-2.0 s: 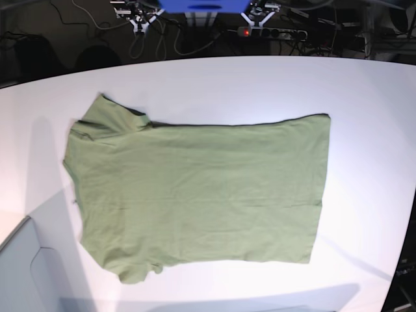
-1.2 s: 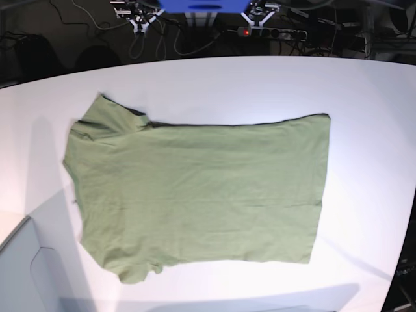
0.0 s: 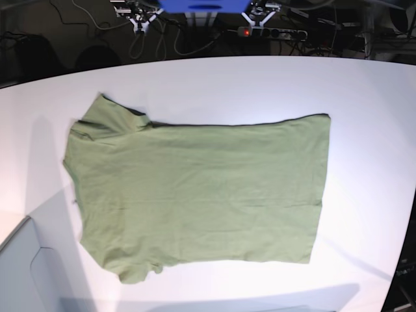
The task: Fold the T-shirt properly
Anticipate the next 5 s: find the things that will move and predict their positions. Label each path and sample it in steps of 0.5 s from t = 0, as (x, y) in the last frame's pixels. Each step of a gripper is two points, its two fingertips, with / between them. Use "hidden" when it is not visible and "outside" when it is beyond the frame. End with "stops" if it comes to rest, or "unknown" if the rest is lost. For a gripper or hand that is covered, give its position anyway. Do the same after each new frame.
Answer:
robot's left gripper: (255, 6)/(255, 6) (267, 2)/(267, 2) outside (309, 34)/(309, 34) (360, 75)/(344, 77) (361, 97)/(348, 102) (351, 115)/(337, 121) (341, 112)/(329, 117) (336, 112)/(335, 113) stops
robot's right gripper: (147, 9)/(146, 9) (142, 3)/(141, 3) (124, 7)/(123, 8) (119, 41)/(119, 41) (139, 52)/(117, 60) (140, 70)/(118, 78) (140, 70)/(118, 78) (140, 70)/(118, 78) (126, 103)/(103, 110) (104, 104)/(83, 108) (101, 103)/(99, 103)

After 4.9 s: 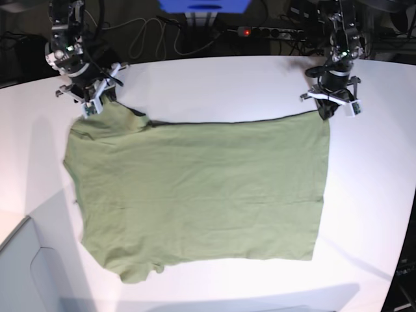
green T-shirt: (194, 189) (189, 175) (196, 161) (197, 168) (199, 174) (201, 179) stops
robot's left gripper: (336, 110)/(335, 111) (339, 106)/(338, 107) (344, 81)/(343, 82) (344, 91)/(343, 91) (349, 120)/(348, 120) (353, 132)/(352, 133) (355, 141)/(354, 141) (352, 144)/(351, 145) (370, 130)/(356, 139) (358, 130)/(344, 138) (348, 132)/(345, 134)
robot's right gripper: (108, 101)/(98, 104) (92, 93)/(91, 93) (93, 92)/(92, 92) (92, 114)/(91, 114) (89, 146)/(88, 147) (100, 169)/(99, 170) (100, 177)/(99, 177) (112, 172)/(105, 176) (105, 156)/(81, 168) (94, 140)/(70, 153) (81, 139)/(56, 150)

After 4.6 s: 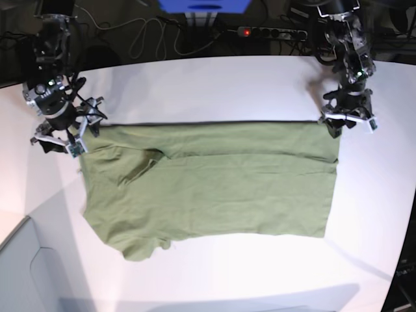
green T-shirt: (203, 182) (202, 181) (201, 181) (201, 171) (201, 148) (201, 136) (203, 130) stops
robot's left gripper: (357, 126)/(344, 134) (345, 134)/(344, 134) (345, 133)/(344, 133) (346, 122)/(345, 123) (350, 91)/(349, 91) (350, 78)/(349, 78) (358, 75)/(356, 76) (379, 89)/(359, 98) (392, 145)/(375, 157) (371, 181)/(354, 191) (356, 180)/(337, 187)
robot's right gripper: (90, 141)/(65, 153) (82, 134)/(58, 144) (87, 132)/(72, 138) (73, 121)/(72, 121) (78, 96)/(77, 96) (79, 80)/(78, 81) (77, 77)/(62, 87) (75, 96)/(52, 111) (91, 166)/(66, 180) (104, 188)/(80, 202) (104, 187)/(81, 200)

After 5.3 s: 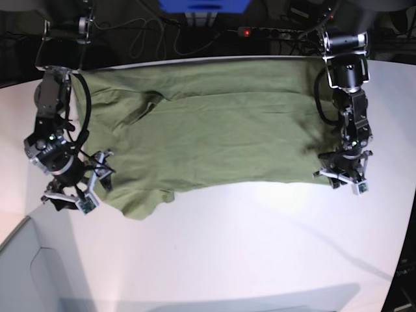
green T-shirt: (204, 129) (205, 129) (205, 129) (205, 130) (204, 130) (204, 127) (204, 118) (205, 115) (205, 113) stops
robot's left gripper: (349, 180)/(342, 183) (346, 181)/(345, 181) (346, 180)/(345, 181) (346, 180)/(345, 180) (345, 180)/(345, 181) (344, 176)/(343, 177) (343, 169)/(342, 170) (352, 154)/(352, 154) (352, 149)/(351, 149) (355, 140)/(354, 140) (354, 136)/(353, 137)
robot's right gripper: (103, 195)/(79, 209) (120, 216)/(98, 226) (147, 224)/(127, 230) (142, 213)/(121, 218) (127, 223)/(127, 223) (118, 201)/(117, 201) (106, 177)/(105, 177) (97, 165)/(96, 165) (97, 154)/(96, 154) (107, 146)/(106, 146) (111, 143)/(110, 143)

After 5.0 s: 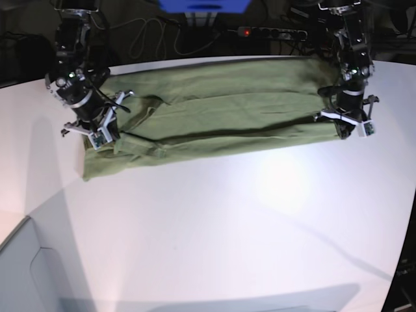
robot's left gripper: (354, 136)/(353, 137) (354, 133)/(353, 133) (356, 133)/(352, 134) (364, 130)/(350, 134) (360, 131)/(346, 135) (354, 131)/(348, 133) (358, 133)/(347, 137) (359, 127)/(346, 133) (353, 130)/(353, 130) (359, 129)/(348, 134) (358, 126)/(345, 132)
robot's right gripper: (111, 143)/(110, 143) (106, 143)/(101, 146) (110, 136)/(95, 143) (109, 145)/(93, 153) (106, 144)/(90, 152) (106, 144)/(90, 151) (106, 140)/(90, 148) (106, 140)/(90, 147) (106, 140)/(90, 148) (106, 135)/(91, 143) (106, 135)/(91, 143)

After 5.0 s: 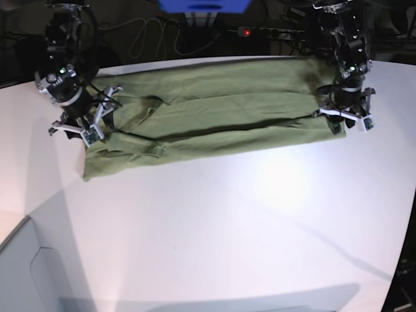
robot's left gripper: (358, 126)/(345, 132) (351, 130)/(350, 130) (351, 126)/(350, 127) (348, 117)/(348, 117) (350, 109)/(345, 111) (377, 112)/(365, 119) (378, 111)/(365, 117) (377, 110)/(365, 117) (381, 110)/(368, 116) (380, 107)/(367, 113) (380, 106)/(367, 112)
robot's right gripper: (106, 135)/(91, 143) (106, 135)/(90, 143) (106, 135)/(91, 143) (104, 140)/(88, 148) (104, 142)/(88, 150) (98, 157)/(82, 165) (103, 162)/(87, 169) (116, 147)/(101, 155) (88, 132)/(73, 141) (152, 149)/(138, 160) (159, 130)/(146, 142)

